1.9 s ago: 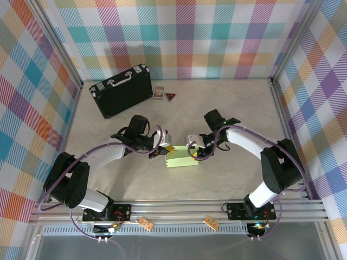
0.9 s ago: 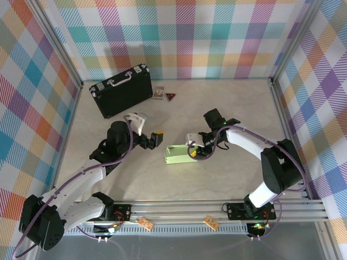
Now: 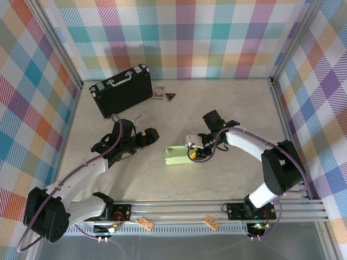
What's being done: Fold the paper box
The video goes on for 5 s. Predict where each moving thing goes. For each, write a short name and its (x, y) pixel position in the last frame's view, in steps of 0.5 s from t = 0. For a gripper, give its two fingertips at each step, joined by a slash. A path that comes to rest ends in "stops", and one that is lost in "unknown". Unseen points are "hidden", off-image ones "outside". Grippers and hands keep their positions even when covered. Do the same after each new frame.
robot's left gripper: (143, 143)/(157, 135) (155, 145)/(166, 136) (162, 147)/(172, 138) (158, 146)/(170, 139) (159, 149)/(172, 143) (157, 150)/(172, 146) (155, 151)/(169, 150) (154, 152)/(168, 152) (155, 153)/(165, 154) (153, 154)/(165, 155) (152, 150)/(166, 150)

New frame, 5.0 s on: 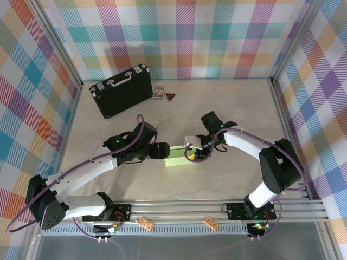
robot's left gripper: (152, 150)/(166, 151) (153, 143)/(166, 139) (154, 151)/(166, 147) (156, 153)/(168, 149) (157, 153)/(168, 150) (158, 153)/(169, 150) (157, 155)/(168, 151) (157, 156)/(168, 153) (157, 156)/(169, 153) (157, 153)/(169, 151) (151, 169)/(162, 167)
robot's right gripper: (191, 159)/(189, 150) (191, 159)/(189, 150) (191, 159)/(189, 151) (191, 159)/(189, 150) (189, 156)/(188, 141) (190, 139)/(194, 123) (198, 128)/(210, 122) (189, 142)/(199, 143) (186, 149)/(194, 150) (184, 147)/(192, 148) (184, 147)/(191, 148)

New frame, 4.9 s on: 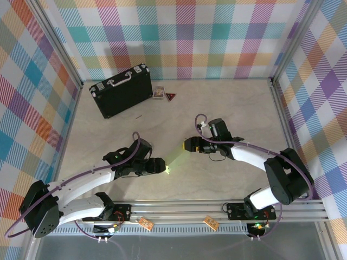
light green paper box: (177, 158) (177, 157) (177, 157) (178, 156) (180, 155) (181, 153) (181, 153) (181, 152) (181, 150) (179, 140) (175, 134)
robot's left gripper: (152, 169)/(163, 167) (152, 165)/(163, 163) (153, 165)/(165, 163) (155, 164)/(166, 162) (155, 160)/(166, 158) (156, 159)/(167, 158) (148, 155)/(162, 153) (153, 160)/(163, 158) (160, 159)/(169, 157) (154, 140)/(162, 137) (151, 138)/(160, 135)
robot's right gripper: (184, 147)/(191, 148) (184, 147)/(191, 148) (184, 147)/(191, 148) (184, 146)/(192, 147) (189, 145)/(199, 145) (195, 144)/(204, 145) (191, 135)/(201, 135) (190, 140)/(198, 141) (190, 141)/(196, 141) (186, 129)/(192, 129) (185, 128)/(191, 129)

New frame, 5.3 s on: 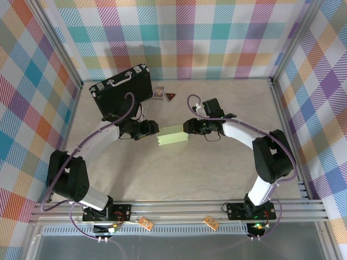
light green paper box: (172, 135) (171, 135) (173, 137) (176, 144) (176, 148) (176, 151) stops
robot's left gripper: (147, 135)/(157, 131) (154, 132)/(160, 129) (157, 136)/(162, 134) (158, 154)/(164, 154) (151, 155)/(160, 154) (154, 145)/(159, 145) (157, 144)/(160, 143) (161, 144)/(161, 144) (159, 145)/(162, 144) (155, 150)/(159, 149) (158, 152)/(161, 152)
robot's right gripper: (183, 129)/(189, 130) (182, 130)/(188, 130) (183, 131)/(188, 131) (188, 147)/(193, 147) (189, 148)/(198, 148) (187, 142)/(194, 143) (190, 140)/(195, 141) (190, 142)/(193, 142) (189, 140)/(194, 141) (192, 142)/(197, 142) (193, 145)/(195, 145)

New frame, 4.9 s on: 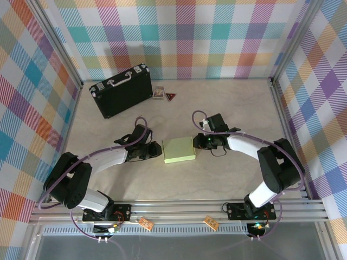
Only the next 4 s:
light green paper box: (178, 150) (178, 150) (182, 145) (188, 139) (193, 132) (199, 118) (200, 113) stops
robot's left gripper: (158, 152)/(160, 152) (159, 154)/(161, 154) (159, 154)/(163, 153) (162, 150)/(165, 149) (171, 143)/(174, 142) (183, 116)/(186, 115) (176, 112)/(185, 109) (141, 113)/(156, 110) (104, 136)/(123, 133)
robot's right gripper: (193, 145)/(196, 145) (192, 145)/(194, 145) (192, 144)/(197, 145) (192, 141)/(202, 142) (195, 138)/(204, 140) (206, 108)/(214, 111) (203, 108)/(214, 112) (214, 105)/(230, 109) (227, 128)/(246, 128)

